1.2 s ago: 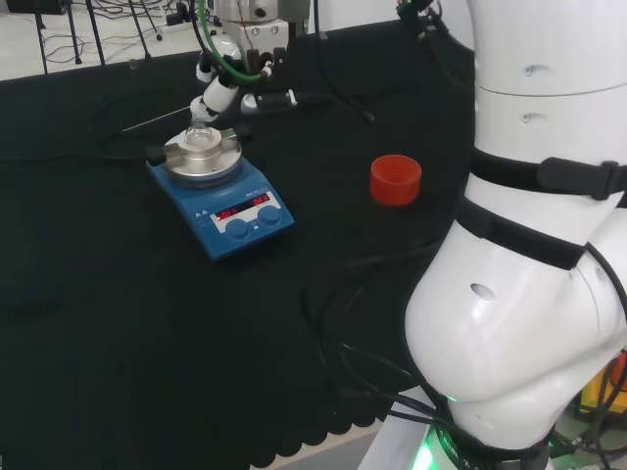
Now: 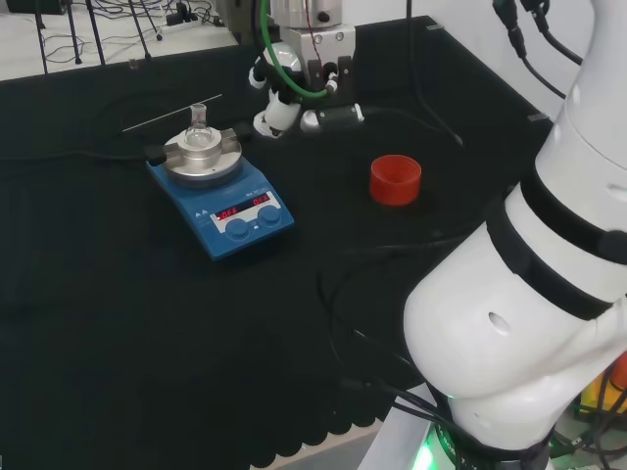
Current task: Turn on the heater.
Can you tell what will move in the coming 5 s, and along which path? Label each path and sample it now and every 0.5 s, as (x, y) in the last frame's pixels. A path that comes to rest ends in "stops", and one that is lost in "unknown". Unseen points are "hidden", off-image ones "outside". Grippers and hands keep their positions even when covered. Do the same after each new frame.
robot's hand: (266, 110) (304, 144) (314, 160) (311, 163) (303, 177) (291, 187) (284, 193) (279, 200) (276, 205) (274, 209) (274, 211)

